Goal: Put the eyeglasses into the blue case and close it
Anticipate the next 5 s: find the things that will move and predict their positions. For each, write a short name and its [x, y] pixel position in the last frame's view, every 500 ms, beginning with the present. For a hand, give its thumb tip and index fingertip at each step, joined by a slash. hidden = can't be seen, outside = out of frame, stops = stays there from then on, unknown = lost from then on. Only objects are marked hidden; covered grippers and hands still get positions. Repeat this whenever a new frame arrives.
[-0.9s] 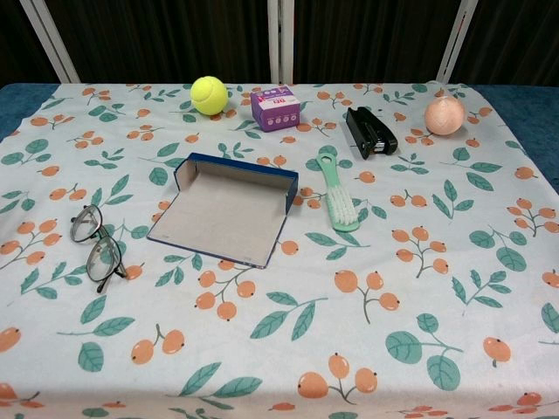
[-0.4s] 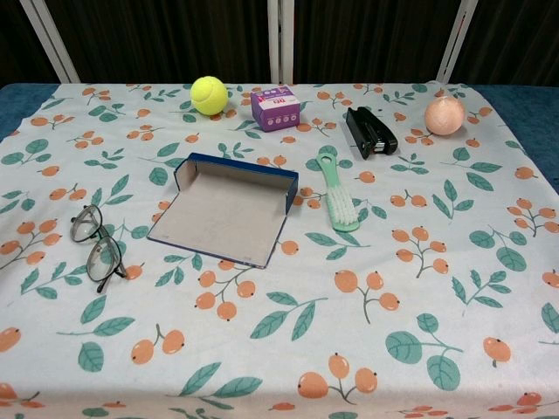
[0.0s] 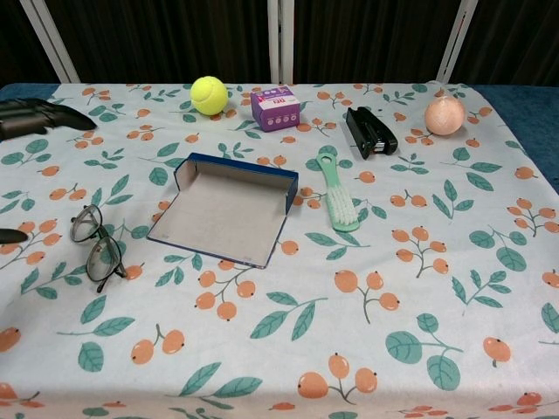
wire-rimmed eyeglasses: [97, 246] [97, 246] [97, 246] [97, 247] [103, 241] [133, 224] [189, 210] [229, 201] [234, 194] [236, 189] [236, 189]
robot hand: [26, 237]/[94, 127] [78, 247]/[124, 198] [87, 248]/[115, 224] [91, 247]/[103, 234] [98, 233]/[103, 227] [129, 215]/[133, 211] [186, 202]/[189, 197] [227, 195]/[230, 190] [233, 185]/[237, 180] [229, 175]/[246, 154] [185, 217]/[231, 147]

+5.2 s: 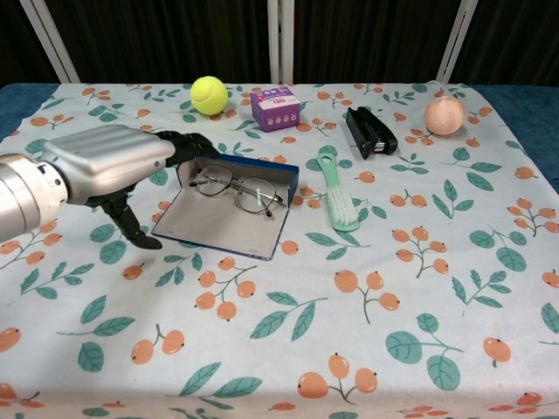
wire-rimmed eyeglasses: [236, 189] [236, 188] [239, 183] [244, 169] [246, 168] [202, 171] [141, 176] [130, 180] hidden hidden hidden
blue glasses case: [229, 203] [229, 202] [232, 195] [238, 177] [244, 169] [201, 172] [138, 177] [125, 181] [130, 175] stops
robot hand: [160, 245]/[217, 155] [171, 254]/[223, 182] [192, 234]/[227, 191] [200, 207]/[218, 188] [218, 188]/[227, 179] [176, 179]/[182, 172] [106, 169]/[113, 163] [113, 166]/[121, 159] [140, 152]/[146, 150] [151, 150]/[164, 142] [143, 138]/[166, 80]

